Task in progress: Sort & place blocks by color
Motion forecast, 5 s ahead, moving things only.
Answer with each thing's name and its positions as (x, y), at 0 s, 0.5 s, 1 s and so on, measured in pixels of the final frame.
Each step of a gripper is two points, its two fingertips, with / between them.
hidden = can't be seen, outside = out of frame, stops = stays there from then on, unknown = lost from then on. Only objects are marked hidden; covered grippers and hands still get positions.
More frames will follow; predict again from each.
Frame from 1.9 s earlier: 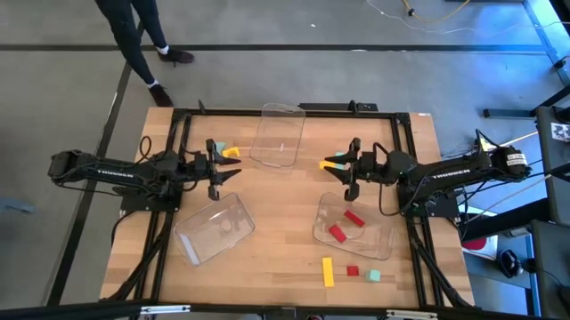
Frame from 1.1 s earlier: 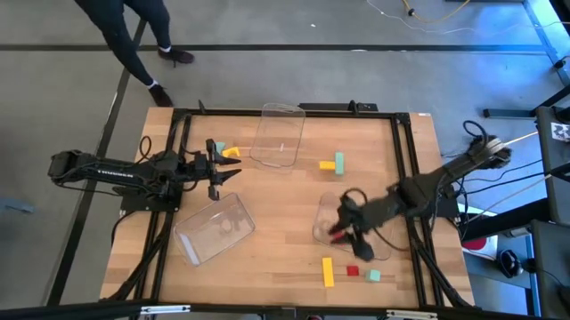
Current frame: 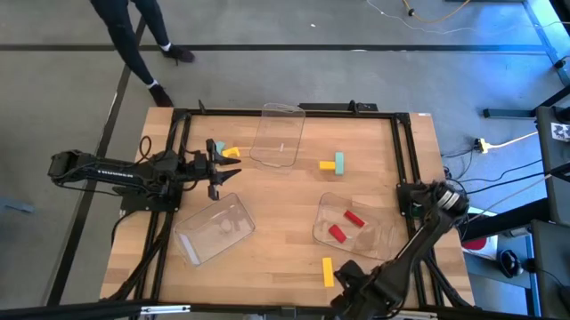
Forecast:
robot's right gripper: (350, 296)/(355, 292) (352, 278)/(358, 276) (352, 278)/(358, 275) (348, 282)/(362, 275) (346, 276)/(362, 273) (347, 272)/(362, 269) (345, 273)/(360, 270) (348, 273)/(357, 271) (342, 283)/(349, 276) (331, 265)/(334, 255) (351, 237)/(356, 228)

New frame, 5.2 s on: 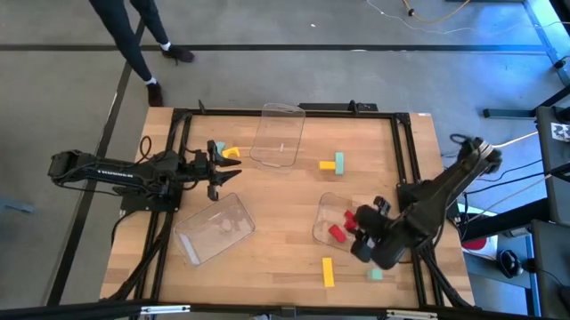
red cube: (350, 225) (339, 220) (335, 221) (335, 221) (336, 222) (332, 219) (327, 216) (323, 213) stops
robot's right gripper: (349, 230)/(353, 222) (334, 228)/(336, 220) (333, 227)/(335, 219) (333, 229)/(335, 219) (333, 229)/(335, 219) (333, 229)/(335, 219) (333, 231)/(337, 217) (331, 213)/(334, 197) (338, 178)/(339, 162) (335, 162)/(338, 146) (323, 171)/(326, 157)

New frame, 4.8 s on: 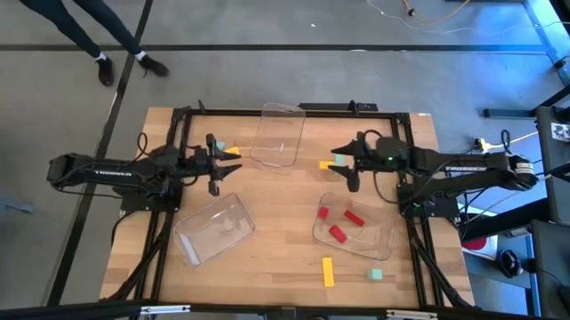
short teal block: (219, 148) (219, 148) (219, 148) (217, 146) hidden hidden hidden hidden (223, 131) (242, 146) (255, 147)
robot's left gripper: (241, 157)/(242, 165) (242, 154)/(243, 161) (242, 152)/(243, 160) (227, 134)/(233, 142) (212, 137)/(222, 143) (214, 143)/(224, 147) (214, 148)/(224, 153) (216, 146)/(223, 150) (219, 133)/(224, 136) (242, 144)/(244, 149) (249, 153)/(250, 160)
robot's right gripper: (327, 167)/(331, 152) (320, 169)/(324, 156) (318, 166)/(322, 153) stops

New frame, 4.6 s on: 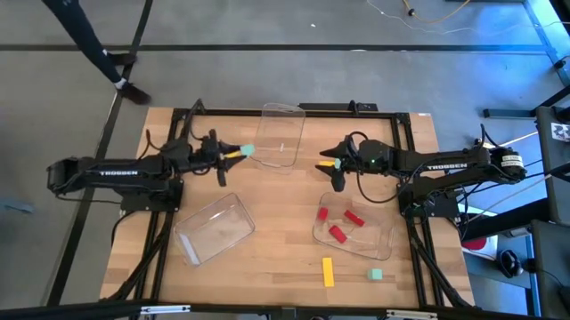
short teal block: (247, 150) (256, 146) (266, 141) (276, 137) hidden hidden hidden hidden (279, 150) stops
robot's left gripper: (245, 149)/(246, 155) (250, 153)/(251, 160) (258, 144)/(261, 150) (272, 137)/(275, 142) (275, 141)/(279, 147) (270, 132)/(275, 140) (256, 154)/(258, 165) (245, 154)/(246, 165) stops
robot's right gripper: (315, 166)/(319, 154) (314, 164)/(318, 152) (313, 163)/(317, 151) (313, 163)/(317, 151) (313, 163)/(318, 151) (313, 163)/(318, 151) (313, 163)/(317, 150) (313, 163)/(317, 150) (337, 156)/(349, 154) (333, 154)/(345, 152) (333, 158)/(345, 157)

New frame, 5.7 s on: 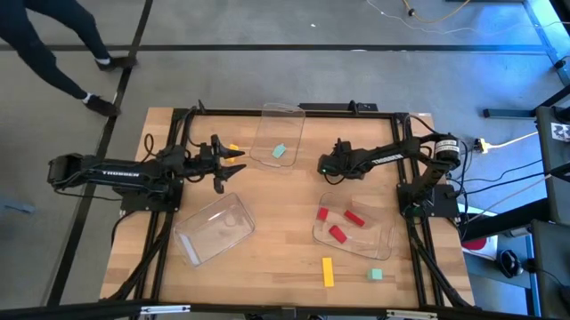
long teal block: hidden hidden hidden (299, 142) (294, 142) (289, 142) stops
robot's right gripper: (338, 159)/(344, 159) (334, 151)/(339, 148) (320, 152)/(324, 148) (297, 144)/(301, 139) (277, 136)/(282, 131) (276, 137)/(282, 131) (284, 137)/(290, 129) (304, 160)/(307, 150) stops

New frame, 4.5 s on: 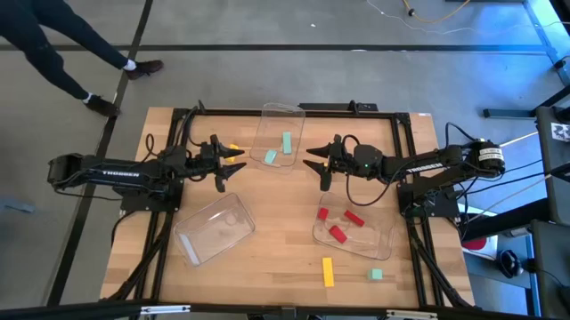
short yellow block: (326, 166) (326, 166) (326, 166) (326, 166) (326, 166) hidden hidden (326, 166) (325, 166) (325, 166) (305, 166)
robot's right gripper: (303, 161)/(306, 151) (303, 161)/(306, 151) (303, 161)/(306, 151) (303, 162)/(306, 153) (303, 164)/(306, 155) (312, 159)/(318, 152) (316, 161)/(322, 153) (323, 165)/(328, 157) (323, 171)/(326, 162) (324, 171)/(326, 165) (303, 170)/(304, 164)

